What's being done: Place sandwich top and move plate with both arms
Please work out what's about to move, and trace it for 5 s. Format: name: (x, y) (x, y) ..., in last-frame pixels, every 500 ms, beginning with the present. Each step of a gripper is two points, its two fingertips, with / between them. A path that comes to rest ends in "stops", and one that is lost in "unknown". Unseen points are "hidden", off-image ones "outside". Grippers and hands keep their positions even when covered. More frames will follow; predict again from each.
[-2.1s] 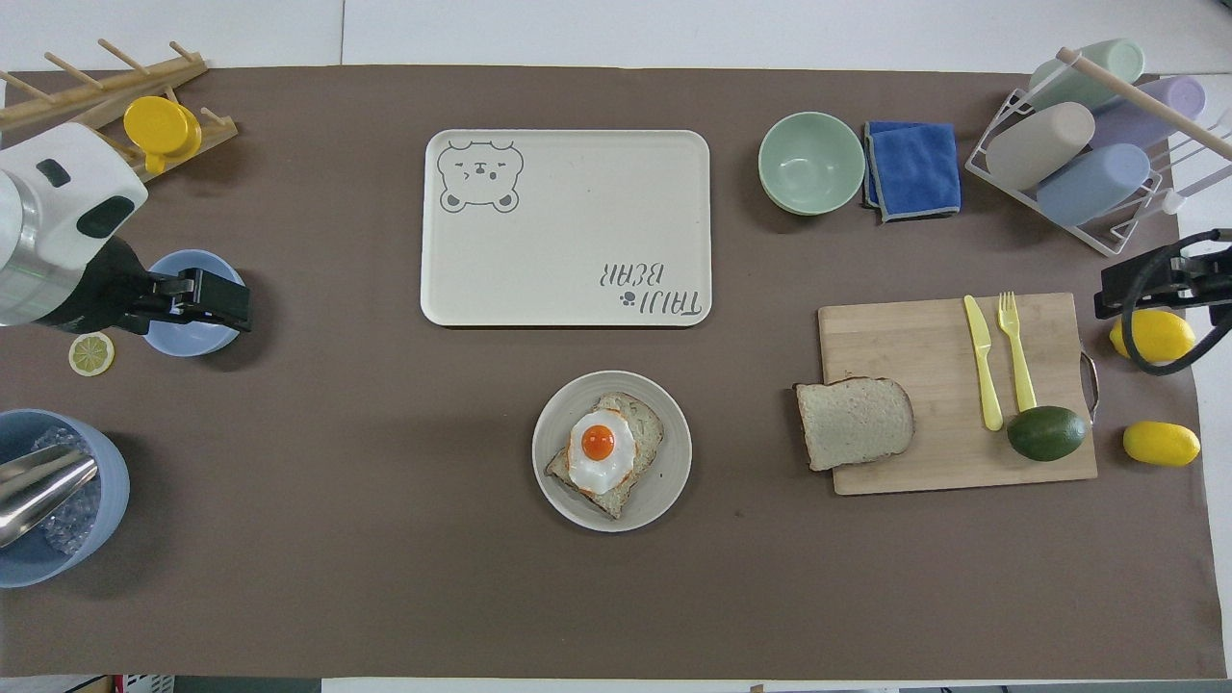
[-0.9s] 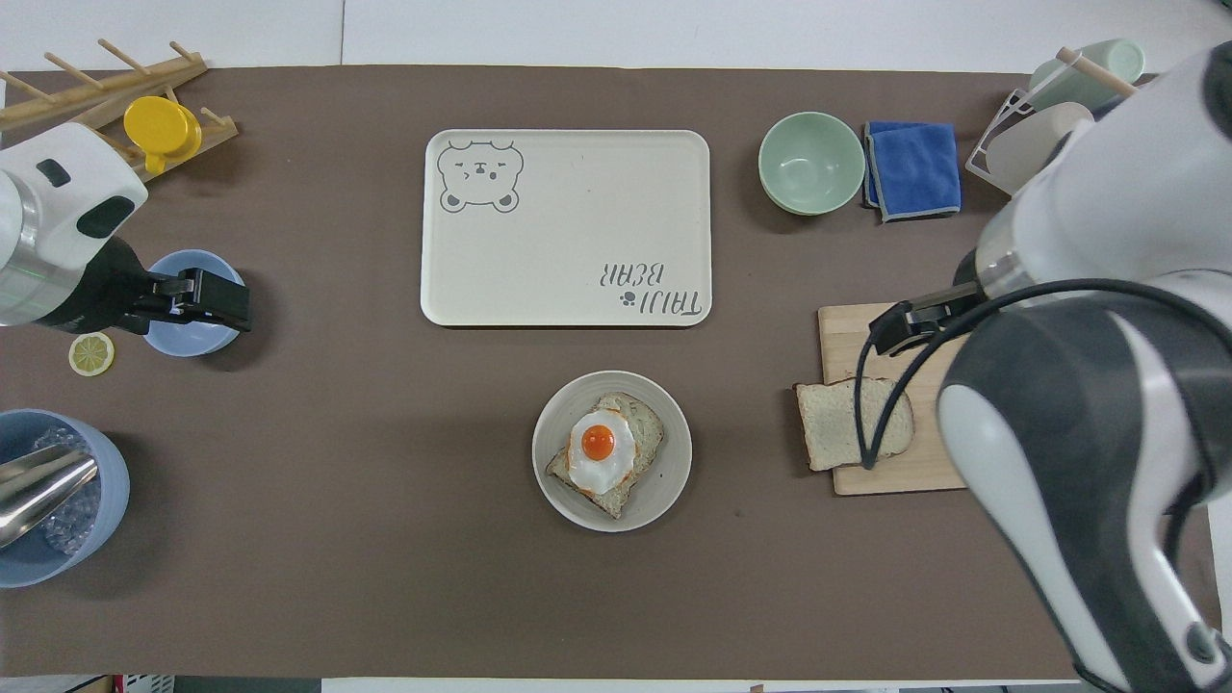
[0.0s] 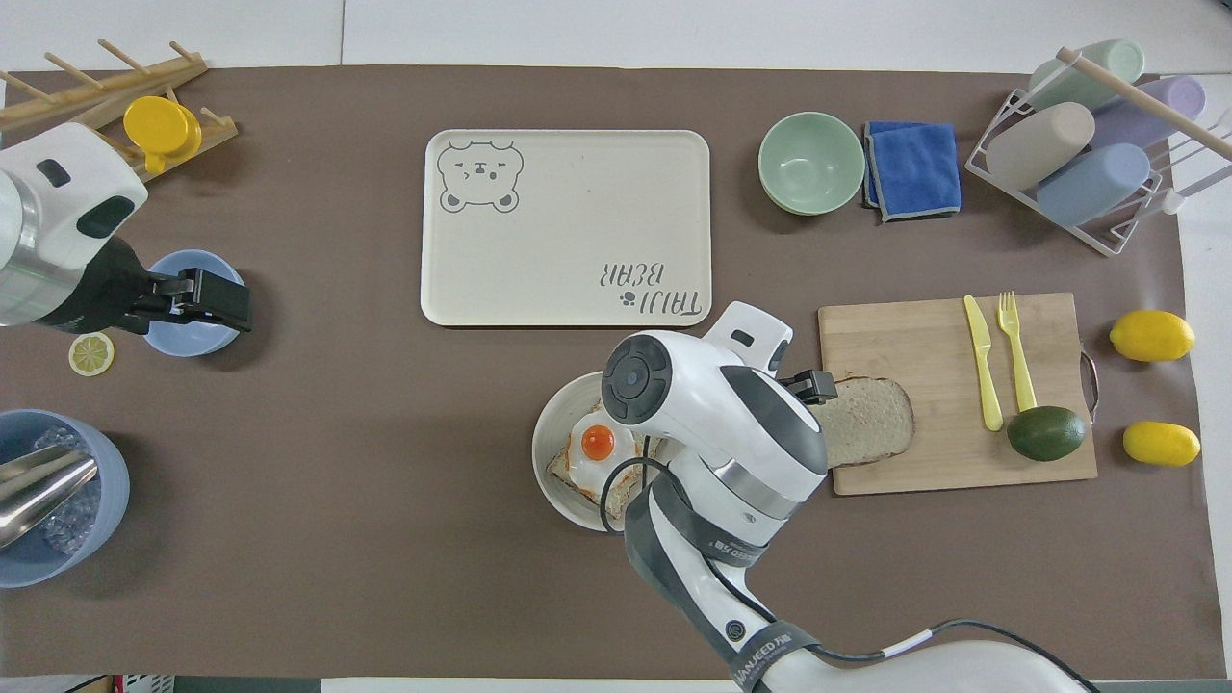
plain bread slice: (855, 422) (855, 422) (855, 422) (855, 422) (855, 422) (860, 417) (797, 414) (690, 412) (630, 431) (623, 433) (620, 435)
robot's right gripper: (811, 391)/(744, 409) (830, 405)/(768, 422) (838, 420)/(781, 432) (840, 427)/(790, 437) (844, 431)/(798, 441) (825, 435)/(813, 437) (783, 428)/(777, 429) (673, 435)/(666, 437) (614, 452)/(608, 454) (600, 456)/(594, 458) (584, 465)/(563, 470)

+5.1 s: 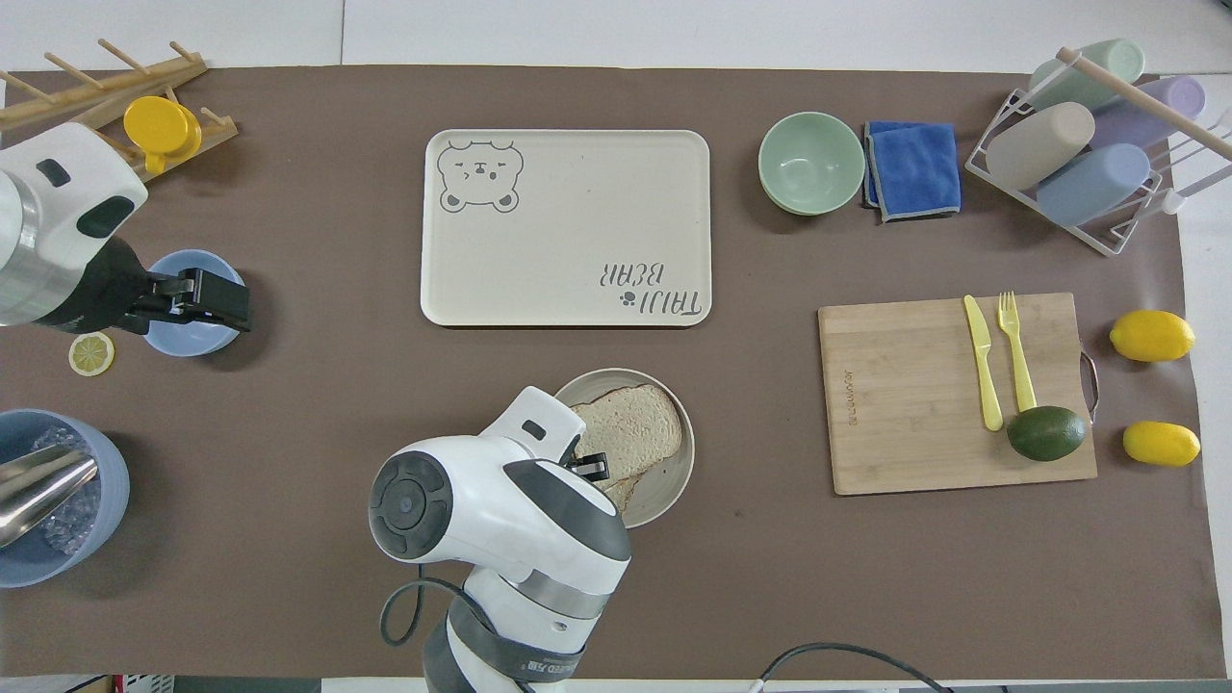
robot's left gripper: (237, 315)/(140, 320) (237, 315)/(140, 320) (242, 318)/(144, 322) (314, 371)/(221, 368) (456, 436)/(377, 439) (530, 439)/(463, 450) (551, 441)/(492, 455) (550, 449)/(506, 461) (554, 458)/(523, 466) (555, 459)/(535, 464) (547, 460)/(544, 461)
robot's right gripper: (582, 464)/(557, 469) (719, 382)/(634, 383) (993, 335)/(891, 323) (1128, 322)/(1023, 320) (1159, 323)/(1055, 321) (1191, 327)/(1085, 329) stops

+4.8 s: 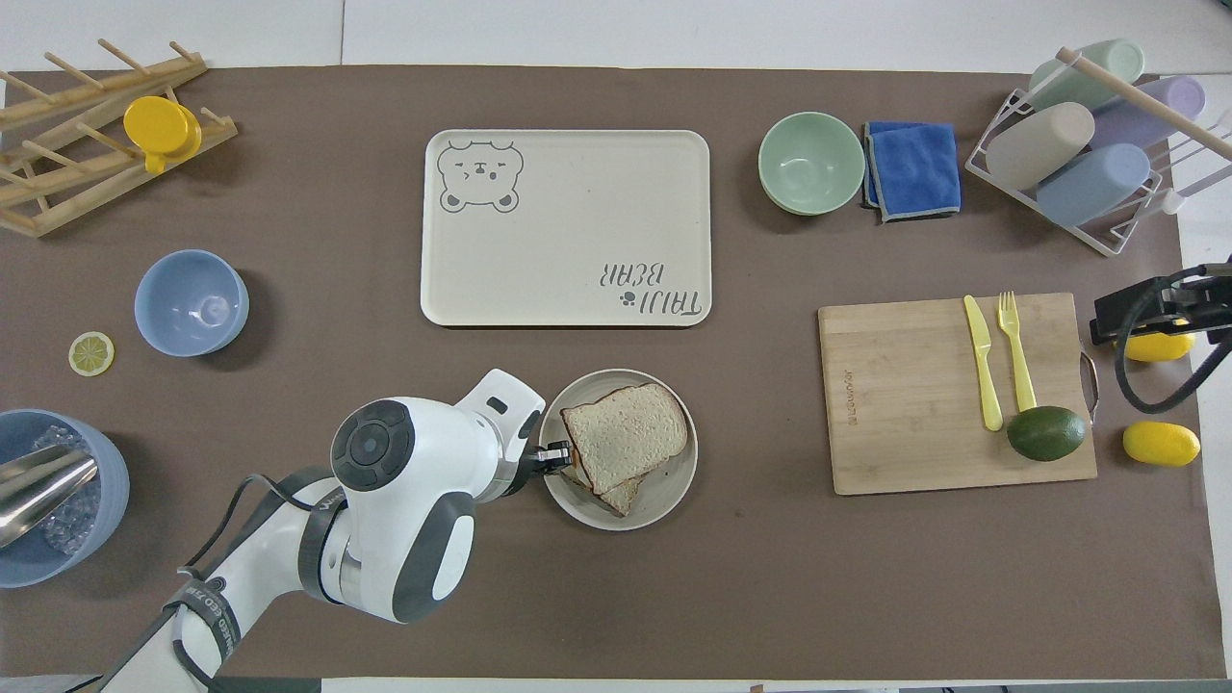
plain bread slice: (626, 435) (613, 408) (551, 267) (544, 207) (552, 208) stops
round off-white plate: (618, 450) (602, 423) (545, 287) (538, 224) (543, 226) stops
bread slice with fried egg: (612, 452) (594, 427) (538, 292) (531, 229) (537, 230) stops
robot's left gripper: (547, 460)/(544, 461) (530, 438)/(528, 439) (453, 295)/(450, 296) (463, 235)/(460, 236) (470, 238)/(468, 239) (478, 227)/(450, 236) (346, 163)/(281, 191) (200, 234)/(101, 256) (205, 338)/(103, 354) (197, 332)/(94, 345) (212, 330)/(110, 341)

